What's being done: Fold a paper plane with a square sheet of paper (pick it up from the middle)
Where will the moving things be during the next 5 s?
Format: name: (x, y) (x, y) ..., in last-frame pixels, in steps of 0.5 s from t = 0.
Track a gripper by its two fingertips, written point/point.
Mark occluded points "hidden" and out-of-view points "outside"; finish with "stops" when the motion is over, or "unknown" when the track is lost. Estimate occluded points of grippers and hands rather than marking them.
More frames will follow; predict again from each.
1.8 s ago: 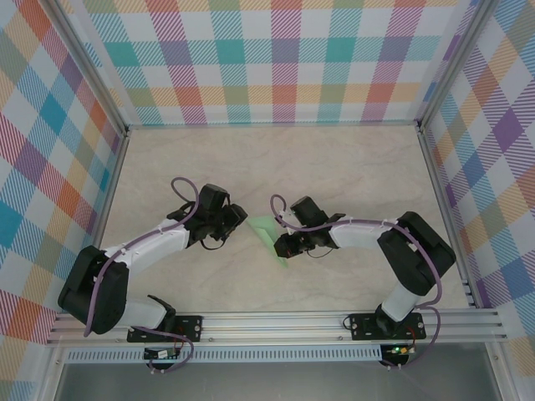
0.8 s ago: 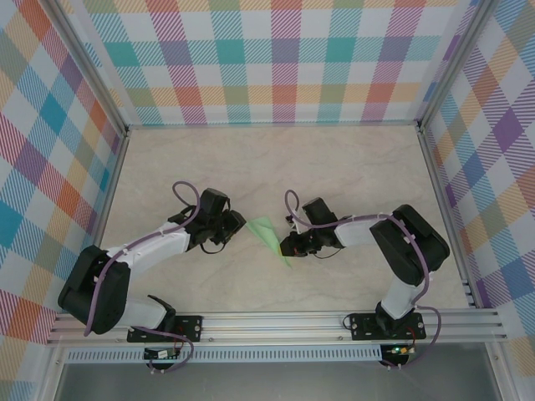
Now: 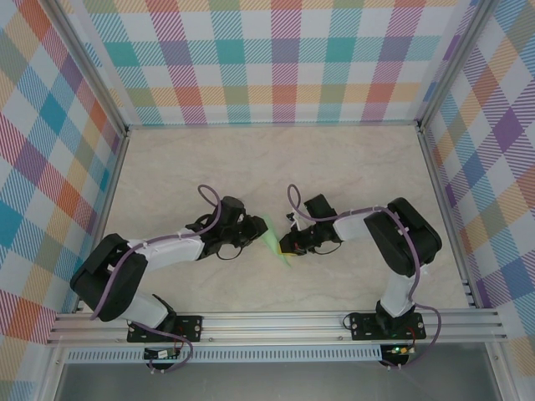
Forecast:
robot's left gripper: (261, 232)/(266, 228) (269, 234)/(274, 231) (269, 232)/(275, 228) (267, 233)/(273, 229) (269, 233)/(276, 230) stops

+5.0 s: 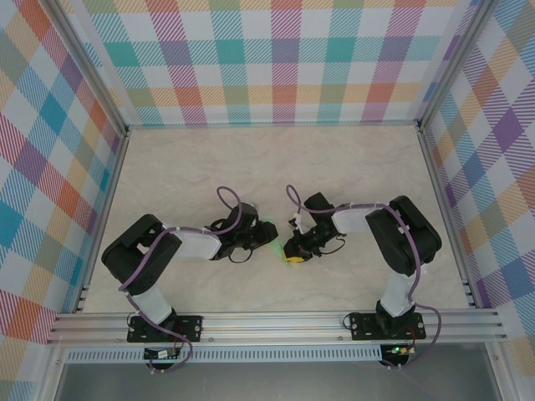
robot's right gripper: (283, 260)/(285, 260) (285, 261)/(286, 262) (285, 262)/(287, 263) (286, 264)/(288, 264) (291, 265)/(296, 265) (280, 245)/(282, 246) (275, 253)/(278, 254) (280, 258)/(282, 259) (284, 264)/(286, 264) (285, 263)/(287, 263) (292, 263)/(294, 263)

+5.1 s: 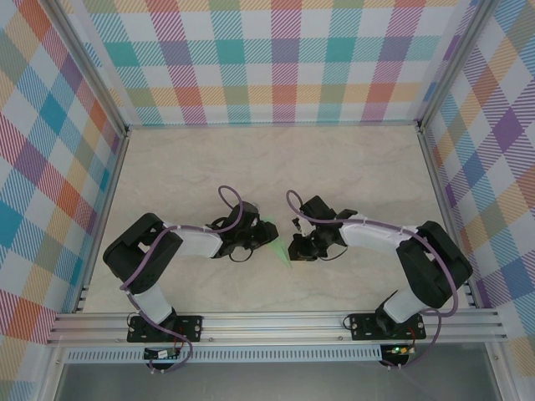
robot's left gripper: (270, 236)/(276, 234) (270, 237)/(276, 234) (270, 236)/(276, 234) (270, 237)/(276, 234) (270, 236)/(276, 233) (271, 236)/(279, 233) (265, 225)/(274, 222) (265, 230)/(272, 227) (262, 229)/(269, 226) (254, 218)/(260, 215) (242, 206)/(249, 203)
robot's right gripper: (290, 259)/(293, 259) (274, 250)/(276, 251) (281, 260)/(283, 261) (289, 266)/(292, 266) (277, 250)/(279, 250) (280, 254)/(282, 255) stops

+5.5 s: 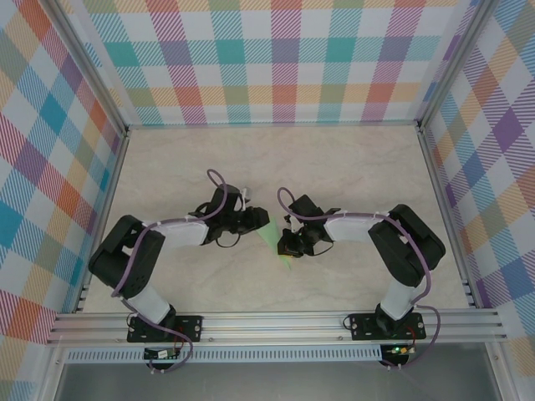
robot's left gripper: (263, 222)/(269, 219) (265, 230)/(271, 227) (260, 220)/(267, 217) (243, 207)/(250, 202) (268, 219)/(274, 217) (273, 236)/(277, 234) (273, 235)/(277, 234) (274, 235)/(277, 234) (274, 235)/(277, 234) (274, 231)/(279, 229) (268, 219)/(277, 216)
robot's right gripper: (280, 255)/(281, 255) (280, 255)/(281, 255) (280, 255)/(282, 255) (280, 255)/(282, 255) (279, 254)/(281, 255) (282, 253)/(284, 253) (276, 256)/(279, 257) (279, 262)/(282, 263) (285, 270)/(288, 270) (297, 262)/(307, 262) (301, 236)/(330, 236)

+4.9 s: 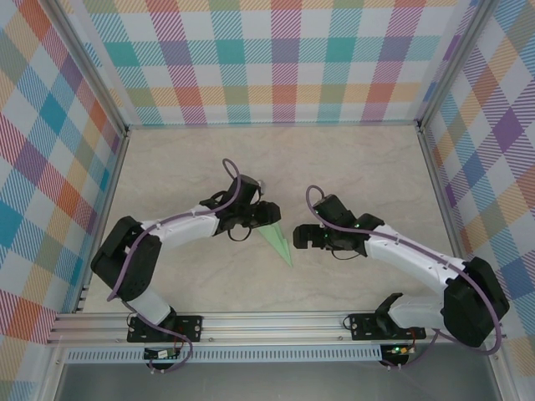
green folded paper plane: (273, 235) (273, 235) (273, 235) (271, 236) (270, 238) (270, 239) (270, 239) (270, 239) (271, 238) (279, 218) (284, 213)
robot's left gripper: (271, 218)/(279, 216) (252, 227)/(269, 222) (260, 229)/(278, 225) (251, 238)/(262, 235) (249, 241)/(257, 239) (249, 242)/(257, 240) (249, 243)/(257, 241) (249, 243)/(257, 241) (250, 241)/(257, 239) (238, 235)/(247, 231) (227, 238)/(237, 233)
robot's right gripper: (299, 239)/(327, 239) (306, 224)/(335, 225) (296, 224)/(321, 229) (286, 233)/(305, 237) (277, 234)/(291, 237) (271, 238)/(284, 241) (270, 240)/(282, 241) (270, 247)/(280, 247) (272, 249)/(277, 248) (280, 232)/(280, 232) (290, 219)/(290, 219)

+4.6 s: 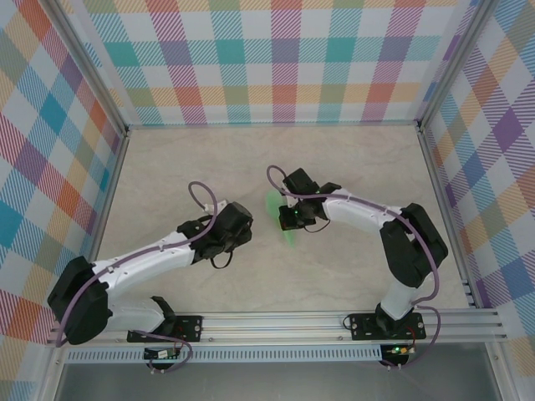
robot's left gripper: (235, 234)/(244, 230) (226, 238)/(236, 233) (225, 238)/(235, 233) (224, 239)/(234, 233) (223, 238)/(233, 232) (221, 238)/(232, 232) (206, 233)/(222, 226) (154, 227)/(184, 214) (154, 215)/(185, 207) (163, 207)/(192, 202) (170, 200)/(197, 197)
robot's right gripper: (283, 225)/(283, 225) (291, 221)/(291, 221) (291, 222)/(294, 222) (289, 222)/(295, 222) (285, 220)/(294, 220) (283, 214)/(295, 214) (301, 185)/(333, 185) (363, 202)/(393, 207) (356, 194)/(385, 196) (352, 194)/(380, 194) (352, 193)/(380, 193)

